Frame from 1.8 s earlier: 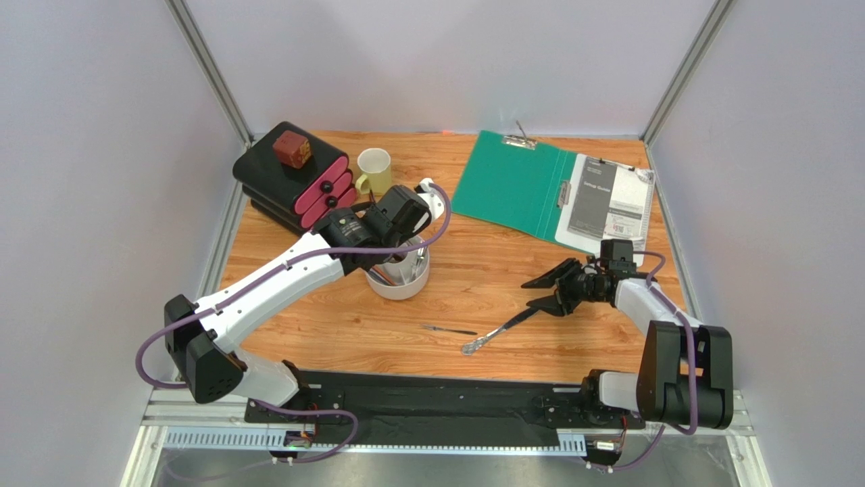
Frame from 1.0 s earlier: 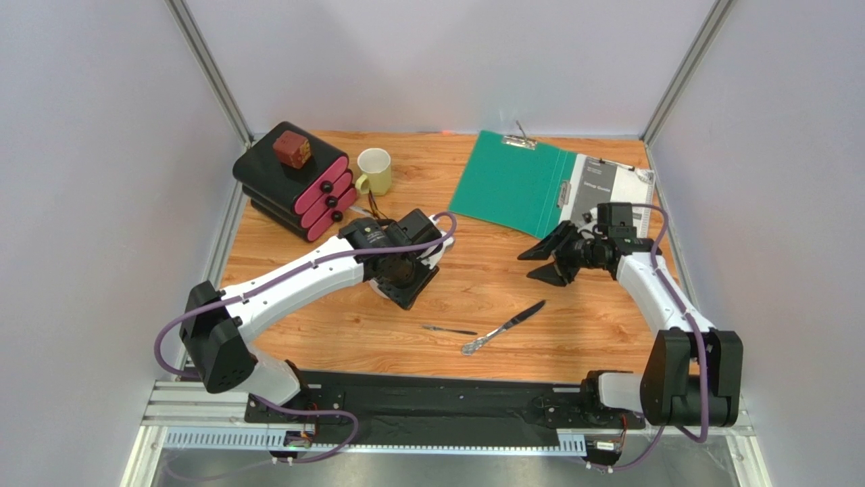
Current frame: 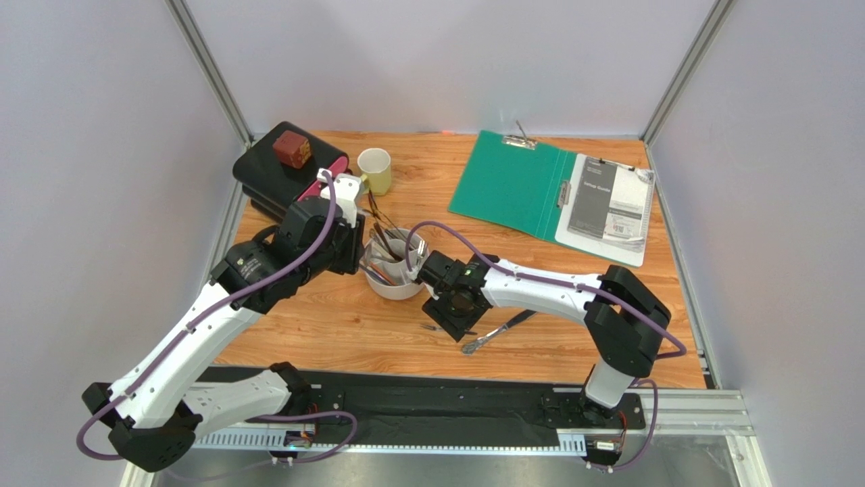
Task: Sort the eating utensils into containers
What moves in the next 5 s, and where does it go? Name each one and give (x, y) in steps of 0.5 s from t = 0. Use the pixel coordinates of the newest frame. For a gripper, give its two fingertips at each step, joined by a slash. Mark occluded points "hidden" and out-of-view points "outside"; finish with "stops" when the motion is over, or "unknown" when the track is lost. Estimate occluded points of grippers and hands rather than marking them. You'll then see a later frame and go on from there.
small metal fork: (449, 329) (449, 329) (449, 329) (447, 337) (460, 328) (448, 258) (420, 239) (419, 251) (415, 260) stops
robot's left gripper: (350, 245)/(363, 249) (338, 253)/(352, 257) (331, 261)/(345, 265) (331, 263)/(344, 266) (333, 262)/(346, 265) (333, 258)/(346, 261) (327, 260)/(340, 263) (321, 268)/(334, 271) stops
robot's right gripper: (457, 336)/(472, 320) (440, 337)/(452, 319) (440, 339)/(449, 326) (443, 335)/(443, 335) (457, 326)/(457, 326) (441, 248)/(441, 248) (417, 225)/(417, 225) (416, 237)/(416, 237) (412, 246)/(412, 246) (412, 258)/(412, 258) (411, 250)/(411, 250)

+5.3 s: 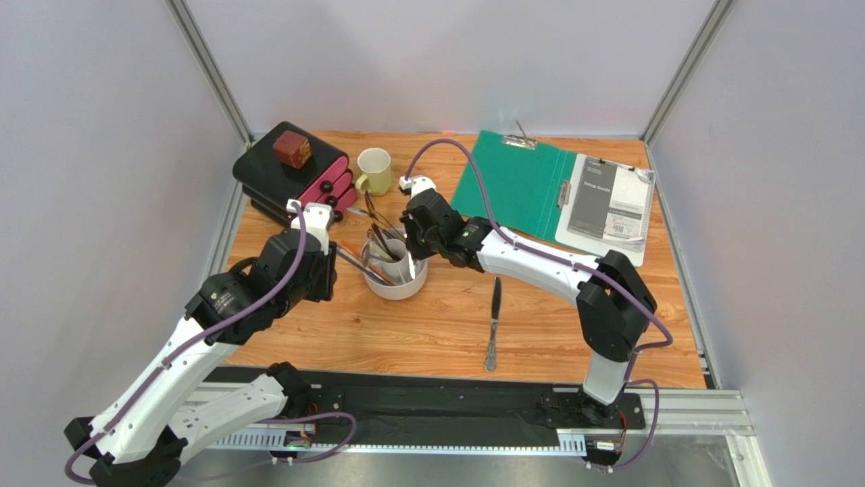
small metal fork: (411, 258) (412, 257) (417, 258) (419, 254) (419, 254) (419, 254) (418, 259) (415, 267) (405, 278) stops
robot's left gripper: (322, 272)/(335, 274) (321, 273)/(334, 275) (322, 272)/(335, 275) (337, 270)/(350, 273) (357, 295)/(370, 297) (359, 279)/(373, 278) (351, 264)/(366, 263) (342, 251)/(359, 249) (337, 268)/(354, 267) (350, 267)/(365, 267) (350, 265)/(365, 265)
robot's right gripper: (410, 245)/(410, 245) (412, 240)/(412, 240) (416, 252)/(424, 250) (447, 221)/(462, 219) (496, 250)/(511, 249) (501, 267)/(514, 266) (515, 277)/(529, 277) (506, 301)/(523, 300) (493, 334)/(509, 331) (490, 337)/(504, 335) (489, 340)/(499, 339)

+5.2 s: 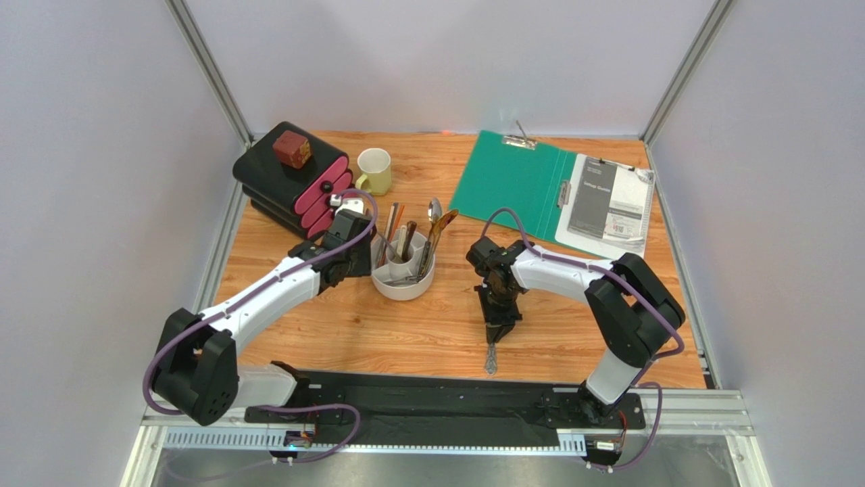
silver table knife: (493, 326) (492, 327) (492, 327) (492, 327) (489, 328) (497, 329) (485, 273) (447, 237) (421, 222) (424, 239) (429, 239)
robot's left gripper: (350, 264)/(365, 264) (350, 265)/(364, 265) (349, 266)/(363, 266) (348, 270)/(362, 270) (350, 271)/(363, 271) (352, 272)/(364, 272) (351, 273)/(363, 272) (346, 278)/(358, 278) stops
robot's right gripper: (492, 340)/(494, 340) (499, 333)/(499, 333) (494, 331)/(509, 329) (481, 329)/(496, 327) (488, 332)/(488, 331) (499, 328)/(499, 328) (486, 275)/(486, 275) (437, 223)/(438, 223) (418, 220)/(419, 220) (426, 249)/(426, 249) (424, 253)/(437, 250)

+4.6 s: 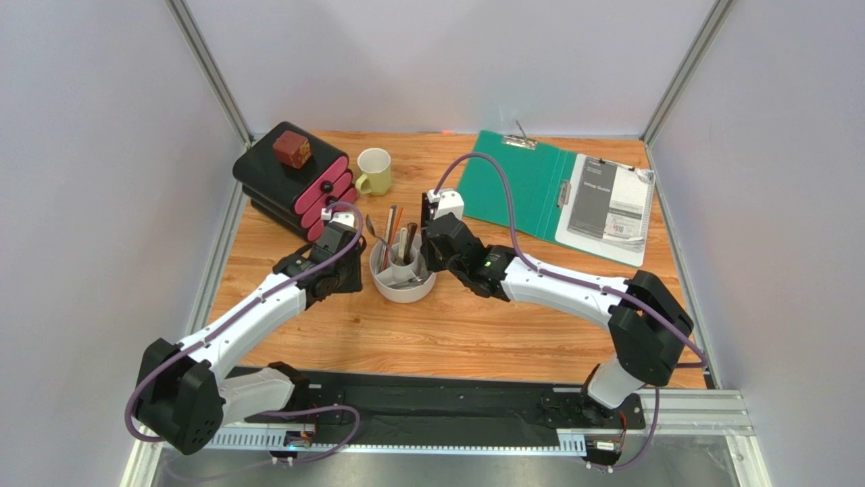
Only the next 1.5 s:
robot's left gripper: (345, 281)/(356, 280) (344, 273)/(356, 273) (318, 271)/(335, 268) (326, 259)/(345, 255)
robot's right gripper: (427, 249)/(428, 249) (427, 253)/(440, 251) (477, 201)/(493, 202) (509, 225)/(524, 230)

